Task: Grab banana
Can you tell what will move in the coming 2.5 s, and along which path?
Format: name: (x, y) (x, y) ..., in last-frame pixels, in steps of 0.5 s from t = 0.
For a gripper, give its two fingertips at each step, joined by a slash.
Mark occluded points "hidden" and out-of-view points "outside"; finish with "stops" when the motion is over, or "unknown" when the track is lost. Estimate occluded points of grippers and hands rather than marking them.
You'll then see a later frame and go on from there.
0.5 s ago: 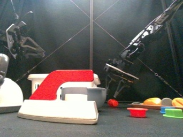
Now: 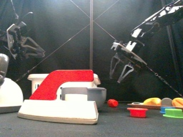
right gripper: (111, 78)/(119, 83) (134, 84)/(144, 85) (147, 92)/(156, 92) (150, 98)/(159, 98) (149, 103)/(159, 102) (150, 105)/(157, 103)

